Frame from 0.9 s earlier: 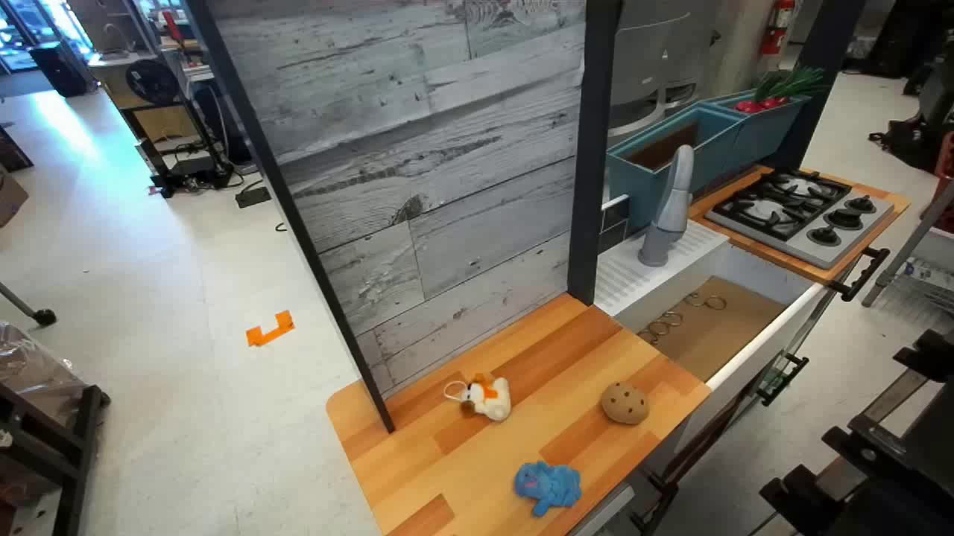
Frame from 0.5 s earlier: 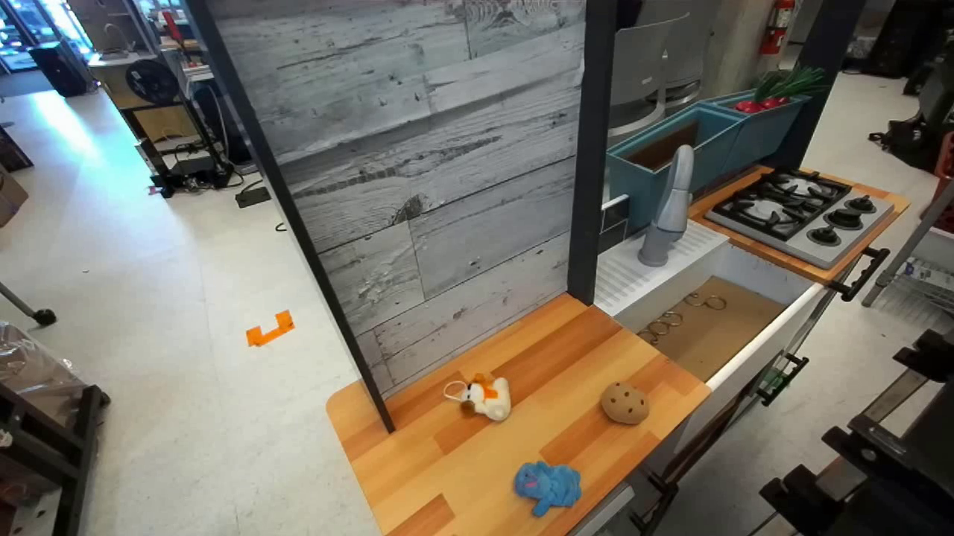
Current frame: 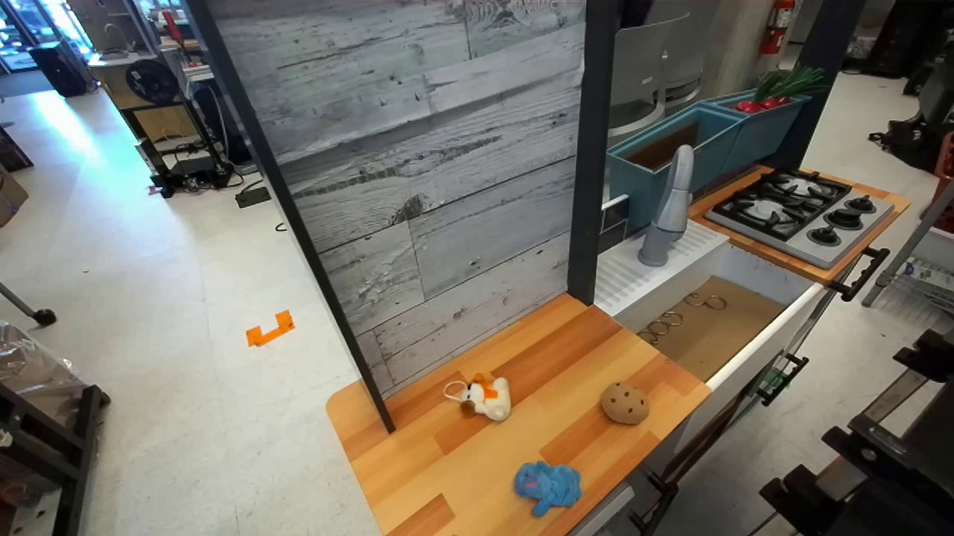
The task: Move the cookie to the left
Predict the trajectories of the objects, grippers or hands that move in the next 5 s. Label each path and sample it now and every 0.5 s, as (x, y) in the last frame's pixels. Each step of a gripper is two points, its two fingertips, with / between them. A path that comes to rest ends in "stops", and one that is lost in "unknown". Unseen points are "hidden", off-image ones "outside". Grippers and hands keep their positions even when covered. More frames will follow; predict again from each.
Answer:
brown chocolate chip cookie: (625, 404) (625, 404) (625, 404) (625, 404) (625, 404) (625, 404) (625, 404) (625, 403) (626, 402) (637, 365) (623, 299)
gripper: outside outside (882, 52)/(814, 114) (754, 202)/(699, 250) (689, 299)/(641, 348) (656, 342)/(611, 387) (659, 372)/(618, 420) (655, 388)/(625, 430) (647, 409)/(638, 422) (654, 380)/(651, 385) (644, 311)/(640, 316)

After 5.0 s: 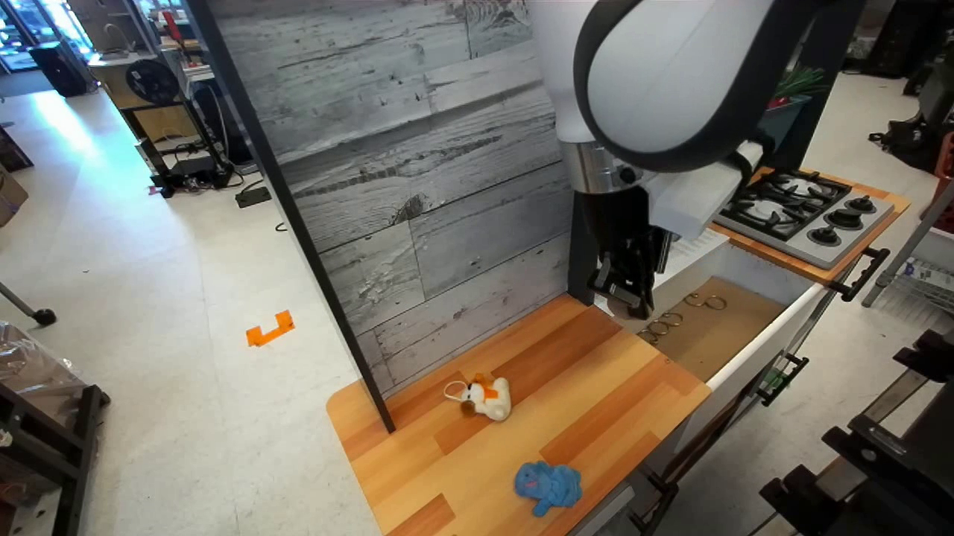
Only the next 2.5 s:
brown chocolate chip cookie: (623, 299) (626, 304) (628, 317) (621, 326) stops
gripper: (644, 311)/(640, 316) (645, 308)/(642, 312) (650, 327)/(647, 331) (641, 336)/(638, 341) (634, 316)/(618, 346) (675, 303)/(643, 351)

